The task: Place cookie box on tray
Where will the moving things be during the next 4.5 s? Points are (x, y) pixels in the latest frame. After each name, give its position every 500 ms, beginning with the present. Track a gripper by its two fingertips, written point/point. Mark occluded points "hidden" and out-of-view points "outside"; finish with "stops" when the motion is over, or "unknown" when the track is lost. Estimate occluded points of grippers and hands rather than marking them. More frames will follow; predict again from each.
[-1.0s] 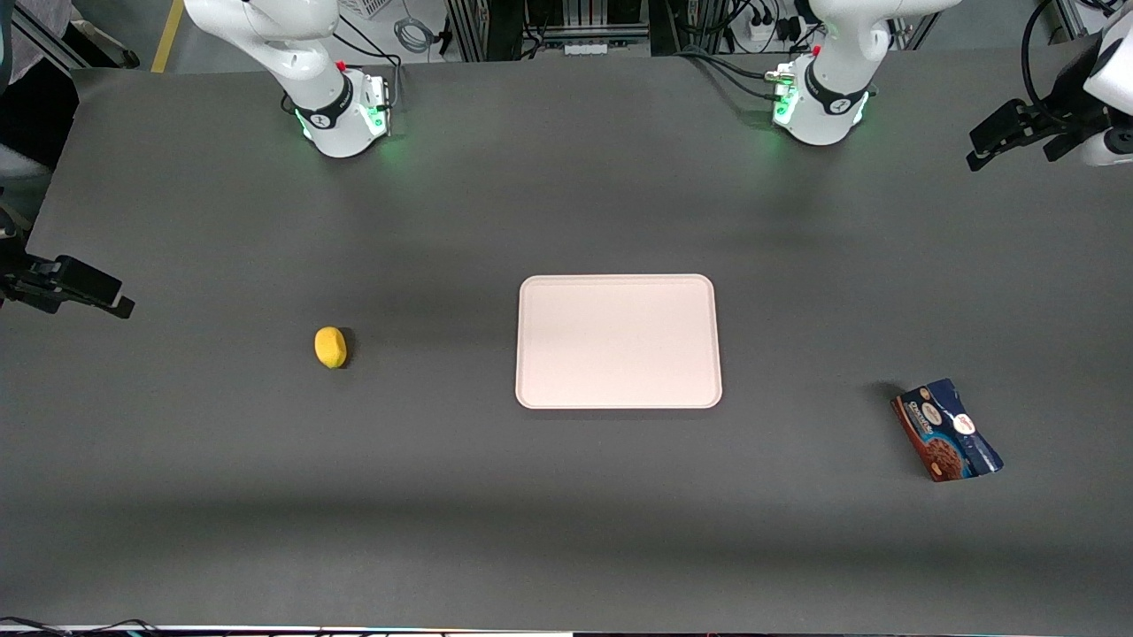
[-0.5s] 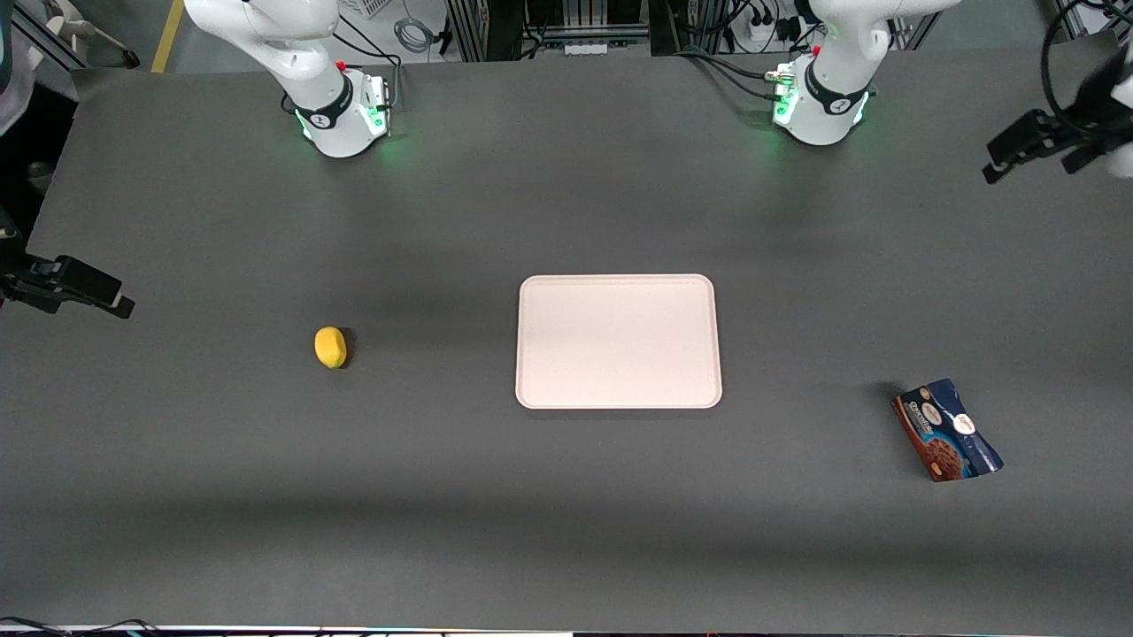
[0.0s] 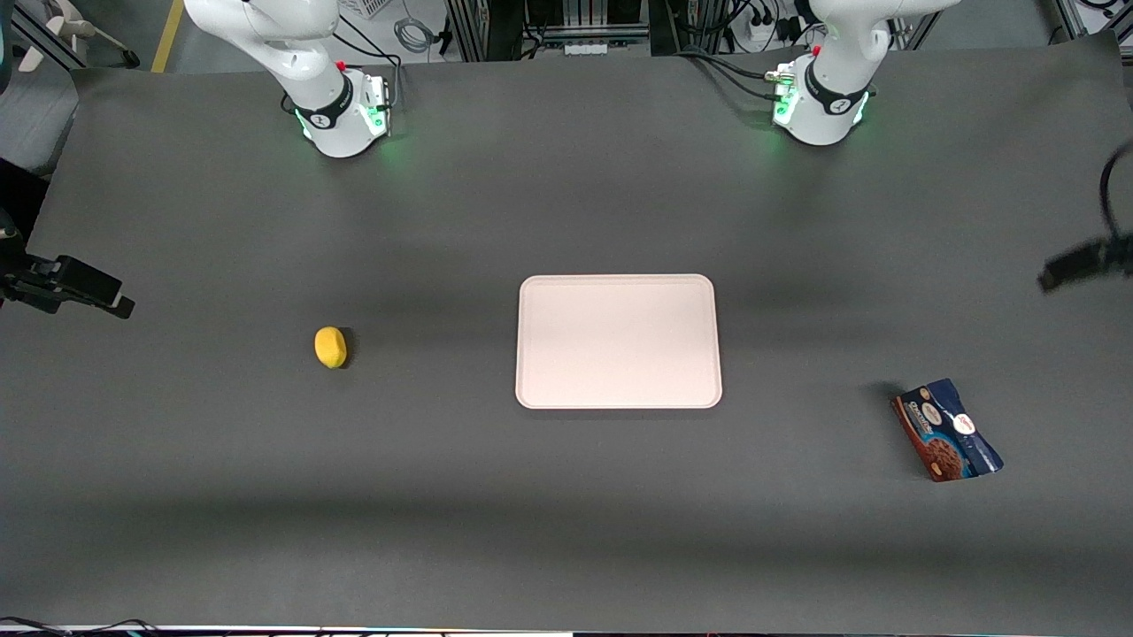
blue cookie box: (947, 430) (947, 430) (947, 430) (954, 431) (933, 394) (842, 309) (721, 322) (705, 337) stops
right gripper: (1043, 287)/(1046, 269) (963, 417)/(963, 405) (948, 447)/(960, 434) (955, 452)/(969, 439) (936, 414)/(952, 402) (837, 325)/(859, 316) (700, 329)/(728, 325) (686, 336)/(714, 336) (683, 342)/(717, 341) (759, 323)/(773, 310)

